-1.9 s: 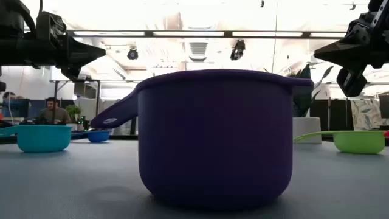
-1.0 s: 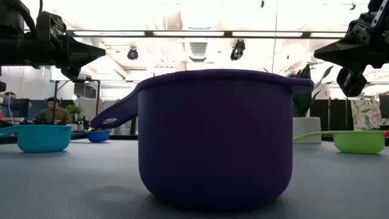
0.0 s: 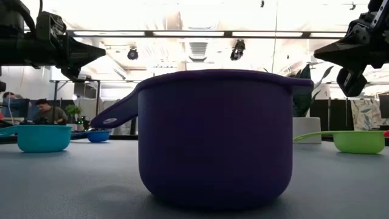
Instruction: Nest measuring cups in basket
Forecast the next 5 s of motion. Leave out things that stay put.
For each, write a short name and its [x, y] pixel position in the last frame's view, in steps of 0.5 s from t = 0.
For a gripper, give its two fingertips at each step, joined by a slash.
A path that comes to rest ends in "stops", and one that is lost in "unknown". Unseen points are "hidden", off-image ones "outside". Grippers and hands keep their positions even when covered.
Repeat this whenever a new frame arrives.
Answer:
robot's left gripper: [105, 54]/[105, 54] [105, 54]/[105, 54] [105, 54]/[105, 54] [105, 55]/[105, 55] [105, 53]/[105, 53] [104, 41]/[104, 41] [107, 30]/[107, 30] [11, 53]/outside outside outside outside

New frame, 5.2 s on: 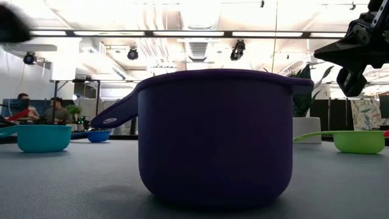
purple measuring cup: [210, 137] [210, 137] [210, 137] [200, 120] [199, 120] [207, 135] [207, 135] [207, 135] [207, 135] [208, 135] [226, 119]
orange measuring cup: hidden [131, 9] [170, 23] [187, 54] [196, 88] [209, 113] [209, 113] [209, 113] [209, 113] [210, 113] [226, 100]
robot's left gripper: outside [143, 6]/[143, 5] [172, 75]/[172, 75] [185, 98]/[185, 97] [191, 104]/[185, 89] [188, 26]/[169, 3] [148, 36]/[112, 7] [152, 90]/[110, 85] [159, 96]/[103, 92] [161, 128]/[105, 134] [159, 125]/[133, 129]

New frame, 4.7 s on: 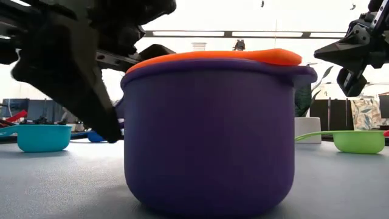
purple measuring cup: [208, 136] [237, 107] [52, 113] [52, 113] [52, 113] [52, 113] [111, 104] [168, 103] [182, 111] [158, 109] [152, 123]
orange measuring cup: [210, 113] [237, 91] [73, 106] [73, 106] [73, 106] [73, 106] [134, 95] [187, 92] [185, 105] [160, 103] [154, 116]
robot's left gripper: [166, 129]/[121, 136] [153, 127]/[139, 130] [147, 137]/[138, 140] [148, 86]/[136, 86] [175, 83]/[129, 95] [181, 124]/[125, 148] [191, 147]/[156, 164] [202, 132]/[202, 132] [146, 113]/[146, 113] [140, 126]/[140, 127] [136, 136]/[135, 138]

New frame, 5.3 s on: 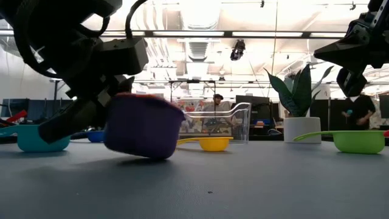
purple measuring cup: [144, 127] [149, 135] stops
orange measuring cup: [145, 119] [149, 127] stops
robot's left gripper: [140, 127]/[136, 135] [127, 119]/[114, 134] [131, 46]/[121, 44] outside outside outside outside outside outside stops
robot's right gripper: [315, 65]/[315, 65] [315, 65]/[315, 65] [315, 65]/[315, 65] [315, 65]/[315, 65] [315, 64]/[315, 64] [311, 61]/[311, 61] outside [316, 43]/[316, 43] outside outside outside

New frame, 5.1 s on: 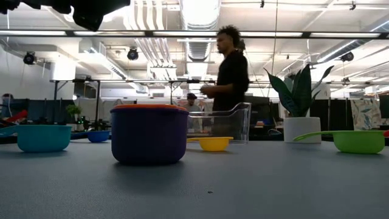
red measuring cup: [387, 134] [388, 138] [369, 98] [283, 35] [189, 45] [174, 65] [158, 85] [158, 85] [157, 84] [151, 109] [149, 118]
robot's left gripper: [129, 2]/outside [131, 2]/outside [131, 3]/outside [117, 6]/outside [97, 14]/[91, 5] stops
robot's right gripper: outside outside outside [246, 29]/[246, 29] [168, 68]/[168, 68] [156, 80]/[156, 80] [158, 85]/[158, 85] [158, 85]/[158, 85] [157, 84]/[157, 84] [156, 83]/[158, 86] [157, 72]/[161, 78]

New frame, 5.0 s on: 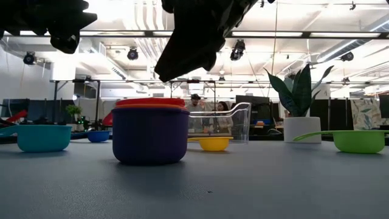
teal measuring cup: [41, 137] [41, 137] [41, 137] [41, 137] [41, 137] [41, 137] [75, 86] [117, 23] [145, 46] [153, 71] [149, 89]
robot's left gripper: [96, 16]/[89, 7] [96, 17]/[89, 8] [99, 22]/[93, 13] [91, 43]/[86, 36] [49, 105]/[38, 103] [42, 136]/[22, 143] [40, 133]/[38, 134] [109, 19]/[109, 19] [132, 54]/[132, 54] [138, 84]/[138, 84] [137, 98]/[124, 98]
robot's right gripper: [157, 72]/[161, 78] [171, 71]/[173, 75] [204, 19]/[204, 29] [225, 20]/[222, 29] [224, 21]/[222, 30] [225, 23]/[222, 31] [225, 24]/[223, 32] [224, 27]/[222, 35] [224, 26]/[223, 34] [225, 29]/[223, 36] [225, 30]/[224, 38]

